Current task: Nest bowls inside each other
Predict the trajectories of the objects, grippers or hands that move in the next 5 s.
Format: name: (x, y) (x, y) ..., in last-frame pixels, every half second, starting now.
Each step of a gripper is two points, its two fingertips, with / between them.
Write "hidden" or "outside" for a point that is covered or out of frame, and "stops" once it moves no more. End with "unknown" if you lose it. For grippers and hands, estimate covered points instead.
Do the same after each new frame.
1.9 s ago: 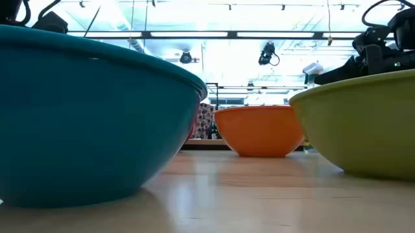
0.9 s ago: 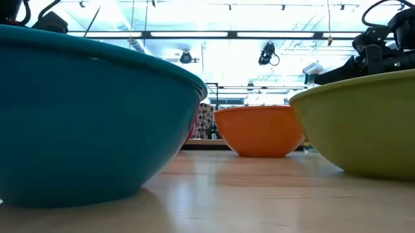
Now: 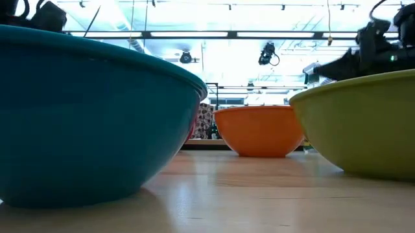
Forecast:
orange bowl: (261, 130) (261, 130) (261, 130) (261, 130) (261, 130) (230, 107) (198, 84) (167, 61) hidden hidden hidden
robot's left gripper: (103, 60)/(103, 57) (104, 38)/(105, 32) (104, 36)/(105, 29) (123, 38)/(126, 32) (117, 38)/(124, 30) (115, 40)/(122, 31) (118, 34)/(125, 24) (121, 32)/(127, 20) (123, 28)/(128, 15) stops
robot's right gripper: (313, 67)/(313, 69) (328, 24)/(327, 29) (314, 42)/(314, 47) (301, 83)/(304, 86) (296, 114)/(313, 118) (294, 132)/(296, 133) (243, 89)/(243, 89) (197, 77)/(197, 77) (182, 102)/(183, 104) (182, 99)/(191, 106) (191, 83)/(200, 89)

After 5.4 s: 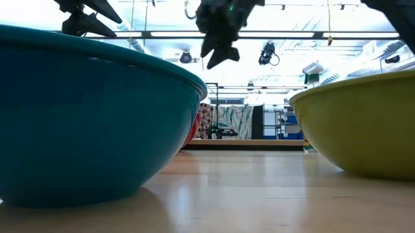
yellow-green bowl: (371, 123) (371, 123) (370, 123) (308, 106) (206, 77) hidden hidden hidden hidden hidden hidden
teal bowl: (86, 115) (86, 115) (86, 115) (86, 115) (86, 115) (86, 115) (86, 115) (86, 115) (86, 115) (86, 115) (102, 115)
robot's left gripper: (117, 36)/(121, 23) (117, 36)/(121, 24) (117, 36)/(122, 23) (118, 35)/(122, 23) (120, 31)/(125, 18) (121, 31)/(125, 18) (130, 46)/(134, 31) (138, 76)/(146, 61) (111, 59)/(114, 32) (103, 116)/(114, 96) (106, 127)/(110, 123)
robot's right gripper: (203, 56)/(209, 68) (288, 83)/(278, 96) (356, 122)/(342, 127) (293, 113)/(293, 114) (207, 72)/(208, 73) (183, 94)/(185, 95) (185, 96)/(193, 102) (196, 57)/(203, 64) (213, 23)/(221, 35) (241, 44)/(250, 57) (244, 41)/(253, 53)

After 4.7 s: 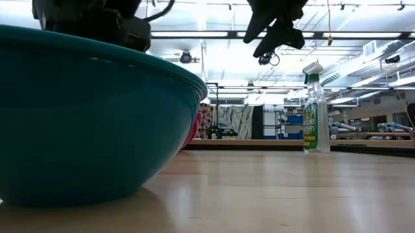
teal bowl: (86, 115) (113, 115) (134, 113) (155, 110) (160, 112) hidden hidden hidden hidden hidden hidden
robot's left gripper: (102, 126)/(111, 112) (125, 108)/(125, 108) (162, 83)/(162, 83) (146, 98)/(146, 98) (146, 103)/(146, 103) (140, 102)/(150, 99) (130, 66)/(135, 57) (58, 85)/(54, 73) outside outside outside
robot's right gripper: (245, 45)/(254, 58) (244, 38)/(252, 50) (240, 51)/(247, 59) (240, 55)/(246, 62) (241, 55)/(247, 63) (241, 54)/(246, 62) (240, 57)/(244, 64) (231, 66)/(235, 73) (229, 64)/(232, 72) (228, 64)/(232, 71) (225, 61)/(229, 69)

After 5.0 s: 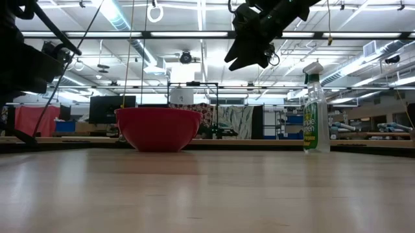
small pink bowl: hidden hidden (50, 107) (154, 81) hidden hidden hidden hidden hidden hidden hidden
robot's left gripper: outside outside (64, 105)/(64, 105) (143, 85)/(143, 85) (154, 113)/(154, 113) (146, 119)/(157, 115) (160, 69)/(167, 65) (143, 43)/(149, 33) (116, 23)/(117, 10) (107, 24)/(106, 9) (106, 41)/(107, 27)
robot's right gripper: (225, 61)/(229, 69) (224, 60)/(228, 68) (224, 61)/(228, 69) (227, 65)/(231, 72) (227, 65)/(231, 72) (227, 65)/(231, 72) (229, 62)/(232, 70) (250, 39)/(252, 48) (286, 32)/(287, 42) (305, 47)/(307, 58) (314, 56)/(314, 66)

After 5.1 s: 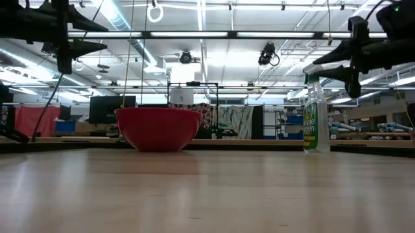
robot's left gripper: (106, 45)/(107, 31) (106, 52)/(106, 37) (95, 80)/(96, 66) (94, 87)/(96, 74) (96, 88)/(99, 80) (102, 74)/(106, 66) (115, 72)/(111, 62) (114, 75)/(109, 64) stops
robot's right gripper: (313, 63)/(313, 72) (312, 72)/(312, 79) (311, 75)/(311, 82) (312, 81)/(311, 85) (312, 80)/(311, 84) (312, 80)/(311, 83) (312, 79)/(311, 83) (319, 54)/(317, 58) (324, 43)/(321, 47) (323, 52)/(320, 56) (324, 52)/(320, 57)

